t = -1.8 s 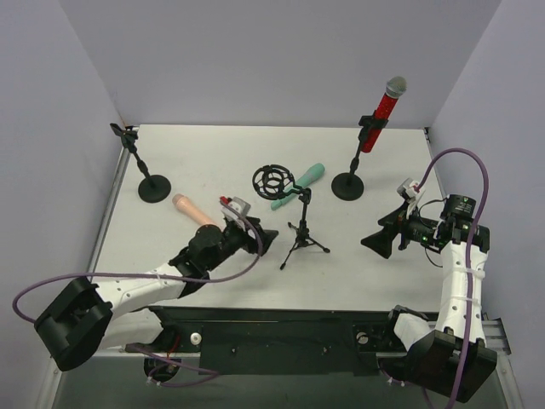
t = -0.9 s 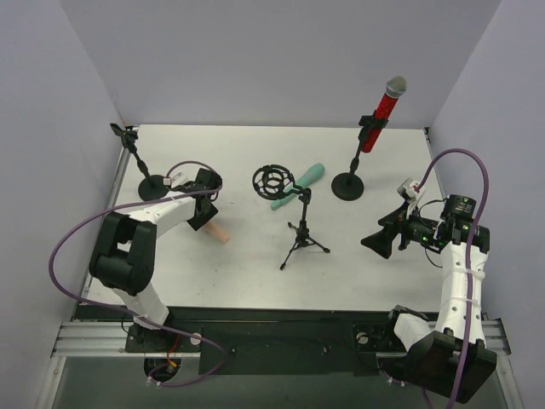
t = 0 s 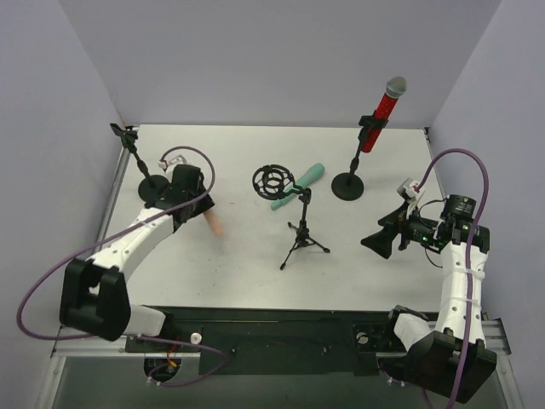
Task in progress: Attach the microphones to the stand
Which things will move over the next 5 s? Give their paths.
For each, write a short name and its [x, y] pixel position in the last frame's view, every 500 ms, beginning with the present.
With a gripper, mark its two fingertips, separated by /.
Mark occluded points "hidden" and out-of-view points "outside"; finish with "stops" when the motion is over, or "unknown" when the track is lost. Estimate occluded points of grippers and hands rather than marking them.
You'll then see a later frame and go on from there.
peach microphone: [204, 207] [229, 160] [292, 141] [310, 139] [328, 138] [344, 136] [340, 128] [304, 130] [275, 130] [273, 134] [267, 150]
robot's left gripper: [201, 206]/[210, 201] [226, 165]/[235, 170] [290, 146]/[295, 158] [328, 149]/[333, 160] [340, 150]/[345, 160] [341, 144]/[348, 154] [300, 141]/[319, 160] [215, 170]/[241, 183] [201, 198]/[230, 211] stops
robot's right gripper: [362, 240]/[378, 222] [361, 243]/[371, 211] [349, 219]/[357, 182] [333, 164]/[350, 141] [331, 125]/[342, 118] [332, 121]/[338, 118] [336, 107]/[343, 102] [286, 121]/[294, 112] [258, 123]/[267, 114] [252, 126]/[261, 118] [253, 153]/[260, 143]

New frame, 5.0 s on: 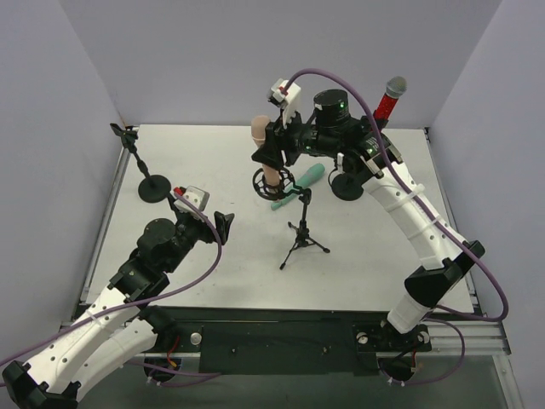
peach microphone: [267, 151] [268, 186] [266, 187] [268, 187] [271, 187] [272, 187] [276, 188] [305, 201] [365, 171] [422, 141] [418, 132]
black tripod stand with ring mount: [295, 214] [293, 214] [291, 214] [292, 214] [294, 214] [295, 214] [301, 223] [328, 232] [374, 208] [417, 183] [416, 171]
robot's left gripper: [204, 201]/[232, 213] [204, 201]/[232, 213] [206, 202]/[234, 214] [213, 203]/[239, 215] [218, 204]/[244, 214] [220, 205]/[246, 214] [219, 204]/[244, 213] stops
robot's right gripper: [253, 156]/[261, 146] [259, 173]/[274, 151] [291, 175]/[309, 148] [326, 225]/[340, 198] [316, 235]/[325, 209] [298, 219]/[306, 198] [294, 207]/[295, 201] [334, 221]/[335, 213] [399, 214]/[405, 209] [429, 169]/[436, 167] [426, 157]/[434, 154]

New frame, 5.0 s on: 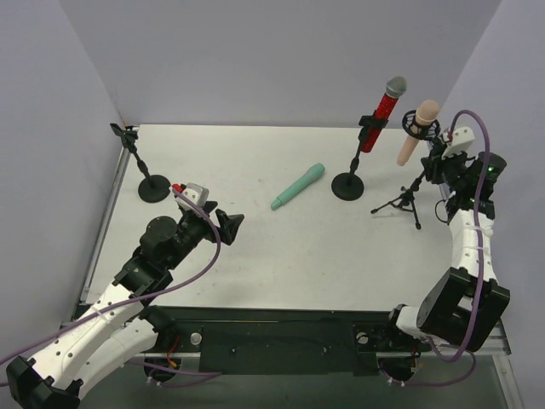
peach microphone: [417, 132] [412, 141] [416, 145] stops
black tripod stand with ring mount: [416, 170] [412, 182] stops
robot's left gripper: [216, 202]/[242, 214] [215, 202]/[241, 214] [213, 201]/[239, 213] [211, 201]/[237, 214] [214, 202]/[240, 214] [198, 191]/[224, 193] [139, 191]/[162, 180] [131, 191]/[153, 183] [134, 167]/[154, 166] [149, 159]/[149, 159] [159, 155]/[167, 157]
robot's right gripper: [424, 158]/[432, 156] [416, 169]/[422, 167] [416, 175]/[426, 172] [413, 182]/[436, 178] [409, 208]/[434, 200] [370, 249]/[387, 230] [345, 263]/[352, 243] [346, 270]/[352, 248] stops

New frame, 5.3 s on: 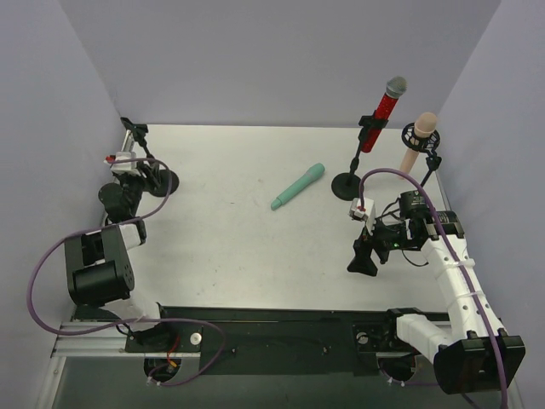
black round-base stand with clip: [152, 160] [152, 160] [156, 161] [198, 177] [258, 205] [270, 220] stops
robot's left gripper: [142, 161]/[157, 162] [139, 150]/[156, 151] [153, 143]/[154, 143] [199, 153]/[201, 155] [277, 204]/[278, 207] [285, 212]/[285, 215] [273, 199]/[280, 222] [249, 199]/[262, 224] [190, 197]/[217, 212] [172, 206]/[202, 216] [172, 204]/[203, 215]
robot's right gripper: [348, 268]/[355, 246] [349, 266]/[357, 246] [349, 265]/[357, 246] [350, 266]/[358, 245] [352, 265]/[360, 244] [353, 263]/[362, 243] [353, 264]/[362, 244] [350, 267]/[358, 246] [324, 220]/[339, 206] [300, 181]/[327, 180] [295, 174]/[322, 178]

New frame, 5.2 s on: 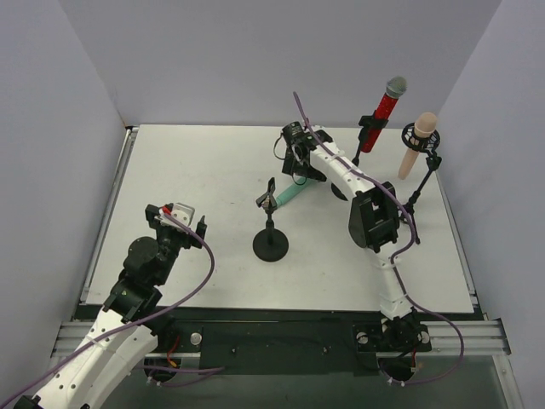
mint green microphone: [299, 186] [299, 186] [298, 185] [296, 188] [298, 201] [310, 212] [321, 225] [322, 224] [321, 204] [329, 174] [315, 185]
robot's left gripper: [173, 204]/[203, 215] [174, 203]/[204, 215] [175, 202]/[205, 215] [177, 202]/[207, 215] [178, 202]/[207, 216] [177, 202]/[207, 216] [178, 202]/[208, 216] [177, 202]/[207, 216] [191, 203]/[220, 219] [228, 194]/[247, 214] [242, 226]/[259, 244]
robot's right gripper: [294, 176]/[318, 181] [288, 185]/[306, 189] [287, 187]/[303, 192] [289, 196]/[298, 198] [292, 209]/[301, 211] [307, 222]/[316, 220] [319, 235]/[331, 229] [326, 238]/[333, 234] [325, 223]/[332, 218] [332, 195]/[339, 189] [317, 207]/[322, 201]

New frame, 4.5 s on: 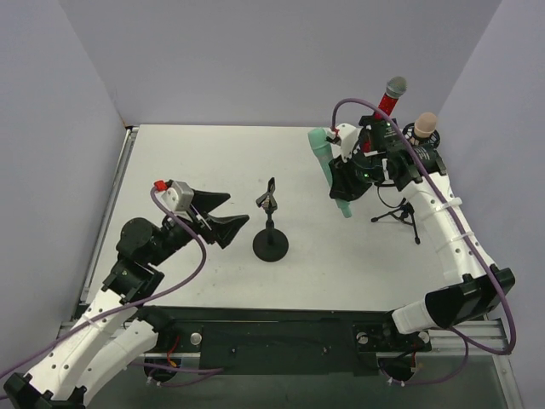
mint green microphone: [330, 172] [314, 186] [313, 186] [314, 187] [315, 192] [314, 197] [315, 198] [312, 194] [308, 189] [303, 184] [295, 183]
robot's left gripper: [230, 195]/[248, 215] [243, 225]/[259, 242] [266, 206]/[279, 219] [275, 210]/[277, 212] [278, 205]/[279, 208] [278, 216]/[278, 219] [264, 203]/[270, 228] [241, 199]/[255, 226] [259, 192]/[273, 218] [264, 187]/[277, 209] [269, 196]/[274, 204]
robot's right gripper: [331, 195]/[338, 189] [317, 208]/[322, 202] [313, 209]/[318, 203] [315, 210]/[319, 203] [316, 215]/[320, 209] [316, 220]/[320, 213] [318, 220]/[321, 212] [314, 218]/[316, 208] [312, 205]/[313, 195] [310, 206]/[311, 196] [307, 203]/[308, 194]

